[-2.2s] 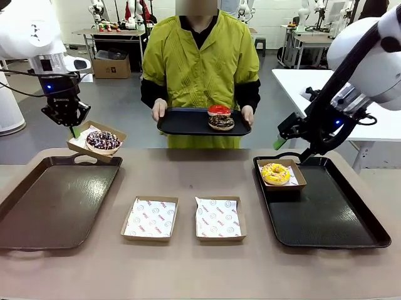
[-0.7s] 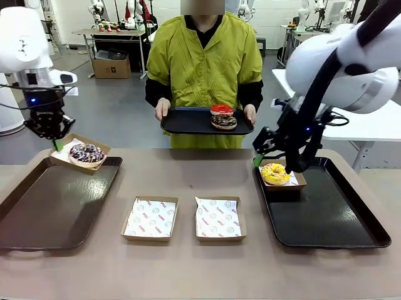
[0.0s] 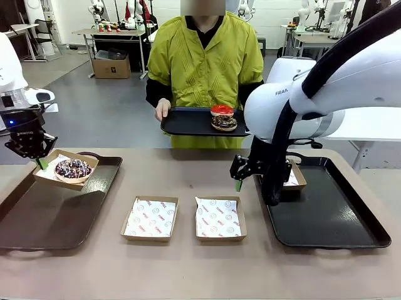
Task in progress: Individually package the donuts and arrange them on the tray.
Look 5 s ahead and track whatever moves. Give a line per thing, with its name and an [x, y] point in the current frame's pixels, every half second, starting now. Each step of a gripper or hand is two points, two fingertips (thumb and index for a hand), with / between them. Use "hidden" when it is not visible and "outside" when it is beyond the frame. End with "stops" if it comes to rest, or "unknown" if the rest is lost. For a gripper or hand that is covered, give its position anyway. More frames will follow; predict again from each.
chocolate donut with white drizzle: [73, 171] [73, 170] [74, 169] [78, 169] [84, 170] [90, 169] [94, 170] [95, 171] [92, 172] stops
paper-lined cardboard box: [66, 170] [66, 170] [67, 169] [71, 169] [77, 169] [83, 169] [88, 170] [90, 170] [86, 171] [86, 172] [85, 174]
robot's left gripper: [44, 169]/[44, 169] [45, 167]/[44, 167] [45, 168]/[44, 168] [49, 167]/[49, 167] [56, 169]/[56, 169] [63, 168]/[63, 168] [69, 169]/[68, 169] [70, 168]/[70, 168] [67, 168]/[67, 168] [79, 168]/[56, 168] [81, 167]/[55, 168]
robot's right gripper: [269, 193]/[239, 190] [267, 196]/[237, 192] [267, 196]/[237, 192] [261, 208]/[230, 205] [254, 219]/[222, 218] [255, 220]/[224, 218] [255, 222]/[224, 219] [255, 221]/[224, 219] [255, 222]/[224, 219] [242, 225]/[236, 225] [241, 225]/[236, 225]

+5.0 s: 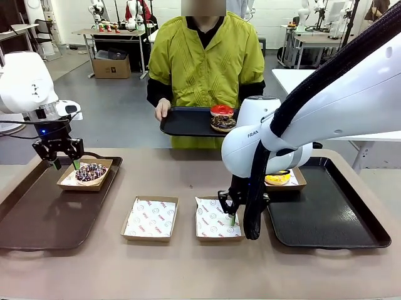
paper-lined cardboard box: [220, 219] [218, 218] [218, 195] [218, 171] [219, 148] [218, 146] [218, 144] stops
red glazed donut: [222, 111] [221, 111] [221, 110] [221, 108] [221, 107] [217, 99] [214, 91] [214, 116] [215, 138] [216, 142] [218, 140]
chocolate donut with sprinkles: [223, 123] [223, 123] [222, 121] [221, 120] [219, 118] [219, 120] [219, 121] [219, 121] [219, 121] [217, 123] [212, 125]
small black serving tray: [206, 122] [206, 122] [204, 120] [203, 119] [202, 117] [202, 118] [203, 120] [204, 121] [204, 123] [201, 124] [195, 125]
hand on the left: [164, 117]/[160, 121] [164, 117]/[159, 121] [177, 112]/[177, 115] [189, 107]/[195, 108] [202, 102]/[212, 101] [205, 99]/[216, 97] [209, 96]/[220, 92] [219, 112]/[224, 118] [223, 121]/[223, 131] [194, 117]/[191, 124] [154, 120]/[148, 126]
robot's left gripper: [81, 167]/[55, 168] [81, 166]/[55, 168] [78, 161]/[53, 167] [10, 146]/[4, 165] outside outside stops
robot's right gripper: [241, 225]/[236, 225] [239, 224]/[238, 224] [236, 216]/[236, 216] [244, 171]/[243, 171] [241, 150]/[241, 150] [240, 145]/[240, 145] stops

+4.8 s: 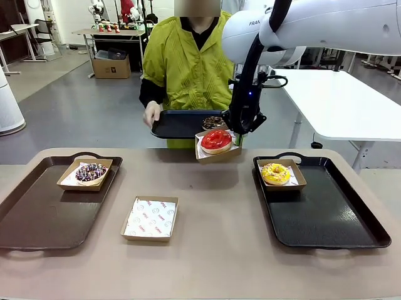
paper-lined cardboard box: [219, 144] [224, 141] [273, 160] [315, 178] [326, 188] [326, 187] [326, 187] [326, 187] [323, 188] [314, 197] [307, 209]
red glazed donut: [216, 142] [222, 137] [268, 158] [309, 177] [319, 188] [319, 186] [319, 186] [319, 186] [317, 187] [308, 196] [300, 209]
chocolate donut with sprinkles: [214, 124] [207, 126] [211, 126] [216, 126] [225, 124] stops
small black serving tray: [197, 124] [190, 126] [194, 126] [199, 125] [207, 123] stops
hand on the left: [157, 120]/[151, 127] [150, 121]/[145, 124] [153, 121]/[148, 124] [157, 121]/[152, 124] [165, 118]/[160, 121] stops
hand on the right: outside outside outside [243, 123]/[247, 128] [251, 121]/[255, 126] [250, 122]/[253, 128] [251, 121]/[254, 127] stops
robot's left gripper: outside outside outside [29, 105]/[15, 124] [86, 134]/[65, 144] [118, 169]/[92, 169] [124, 186]/[96, 184] [123, 184]/[96, 181] [124, 189]/[97, 186] [134, 200]/[105, 197] [140, 207]/[111, 204]
robot's right gripper: [239, 145]/[239, 145] [245, 140]/[245, 140] [302, 149]/[301, 149] [343, 180]/[342, 180] [350, 191]/[349, 191] [350, 190]/[349, 190] [350, 190]/[349, 190] [350, 190]/[349, 190] [348, 190]/[348, 190] [338, 202]/[338, 202] [328, 216]/[327, 216]

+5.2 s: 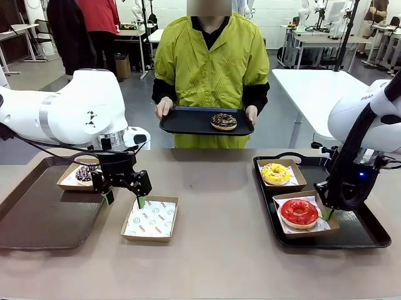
paper-lined cardboard box: [305, 214] [308, 212] [311, 207] [312, 207] [313, 209] [311, 210] stops
paper-lined cardboard box: [151, 219] [151, 219] [151, 219] [151, 219] [151, 219] [151, 219] [153, 219] [154, 219] [155, 182] [160, 166] [165, 149]
red glazed donut: [299, 214] [301, 212] [306, 207] [307, 207] [307, 208] [304, 209] stops
hand on the left: [165, 115]/[160, 119] [164, 115]/[159, 119] [164, 115]/[159, 119] [164, 115]/[159, 119] [163, 115]/[159, 119] [163, 115]/[159, 119] [163, 114]/[159, 119] [163, 114]/[158, 118] [162, 112]/[157, 116] [192, 112]/[189, 118] [222, 111]/[221, 119]
robot's left gripper: [142, 207]/[113, 204] [142, 209]/[114, 206] [145, 214]/[117, 210] [148, 212]/[119, 208] [144, 216]/[124, 214] [144, 220]/[127, 218] [136, 220]/[134, 220] [135, 219]/[135, 219] [135, 179]/[134, 179] [142, 148]/[142, 148] [147, 145]/[147, 145]
robot's right gripper: [327, 219]/[327, 219] [329, 218]/[329, 218] [334, 212]/[333, 212] [334, 212]/[334, 212] [348, 212]/[323, 209] [352, 212]/[320, 208] [353, 212]/[320, 207] [353, 211]/[320, 207] [379, 197]/[357, 180] outside outside

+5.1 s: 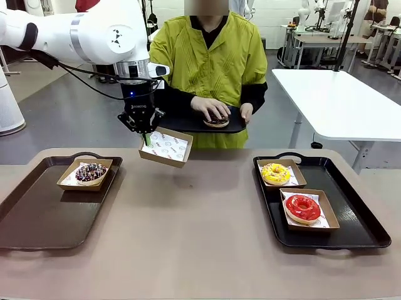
paper-lined cardboard box: [166, 146] [167, 146] [167, 146] [167, 147] [166, 148] [152, 152] [92, 169] [50, 186] [41, 193] [38, 196] [46, 200]
chocolate donut with sprinkles: [216, 119] [215, 119] [192, 118] [170, 143] [167, 146] [156, 150] [104, 167] [64, 184] [54, 190] [49, 192] [57, 197]
small black serving tray: [199, 119] [200, 119] [203, 119] [205, 121] [203, 122] [195, 123] [186, 125] [190, 125] [214, 119] [242, 108] [263, 97]
hand on the left: [228, 111]/[227, 119] [229, 115]/[227, 123] [209, 114]/[206, 122] [191, 136]/[187, 144] [185, 122]/[181, 129] [155, 117]/[150, 122] [143, 120]/[138, 124] [146, 120]/[141, 124] [173, 119]/[172, 126] [214, 110]/[214, 117] [253, 102]/[253, 108]
hand on the right: [243, 117]/[246, 123] [242, 117]/[246, 123] [245, 116]/[249, 122] [247, 117]/[251, 122] [245, 118]/[249, 123] [238, 121]/[242, 126] [231, 122]/[235, 128] [233, 121]/[237, 126] [250, 111]/[254, 115] [266, 95]/[272, 98] [270, 84]/[278, 86]
robot's left gripper: [148, 145]/[147, 145] [148, 144]/[148, 144] [148, 144]/[148, 144] [148, 144]/[148, 144] [148, 144]/[148, 144] [141, 145]/[140, 145] [72, 167]/[72, 167] [28, 186]/[28, 186] [14, 193]/[14, 193] [15, 193]/[15, 193] [23, 198]/[23, 198]

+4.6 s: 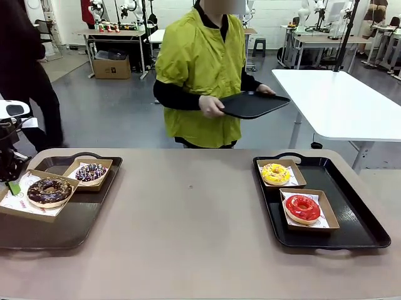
paper-lined cardboard box: [38, 196] [48, 201] [54, 208] [56, 215] [56, 219] stops
chocolate donut with sprinkles: [49, 192] [59, 199] [65, 205] [67, 212] stops
small black serving tray: [249, 105] [267, 96] [295, 93] [323, 96] [337, 106] [338, 111] stops
hand on the left: [224, 107]/[224, 114] [260, 100]/[260, 106] [299, 100]/[300, 105] [331, 103]/[336, 109] [340, 109]/[351, 119] [339, 115]/[357, 129] stops
hand on the right: [269, 91]/[275, 94] [270, 82]/[279, 83] [282, 78]/[289, 79] [301, 80]/[307, 81] [314, 91]/[321, 87] [317, 96]/[324, 93] [318, 99]/[325, 97] stops
robot's left gripper: [15, 193]/[15, 193] [26, 199]/[26, 199] [34, 206]/[34, 206] [49, 210]/[24, 209] [50, 207]/[20, 207] [48, 204]/[16, 204] [42, 197]/[11, 198] outside outside outside outside

